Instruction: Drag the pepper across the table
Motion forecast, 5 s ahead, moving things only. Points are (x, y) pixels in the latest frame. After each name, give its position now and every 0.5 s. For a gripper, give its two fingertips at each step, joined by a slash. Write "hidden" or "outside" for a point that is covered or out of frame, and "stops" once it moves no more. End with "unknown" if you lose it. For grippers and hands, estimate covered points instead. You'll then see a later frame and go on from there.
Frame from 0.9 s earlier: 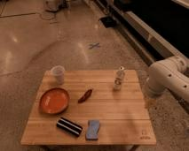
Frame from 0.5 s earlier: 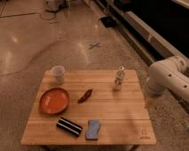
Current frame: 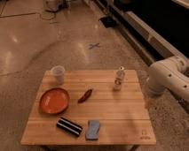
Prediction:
robot's right gripper: (144, 108)/(139, 91) (144, 108)/(139, 91) (144, 108)/(139, 91) (138, 105)/(133, 88) (120, 101)/(114, 86) (108, 98)/(101, 85) (100, 95)/(92, 83) (93, 95)/(85, 84) (90, 97)/(82, 87) (89, 95)/(84, 89) (90, 94)/(89, 93)

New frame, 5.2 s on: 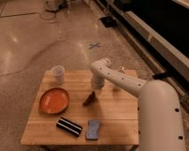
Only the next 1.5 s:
dark red pepper: (90, 99) (99, 98) (108, 97) (117, 100)
robot's right gripper: (93, 94)/(92, 94) (102, 94)/(102, 93) (111, 94)/(111, 93) (120, 97)/(120, 96)

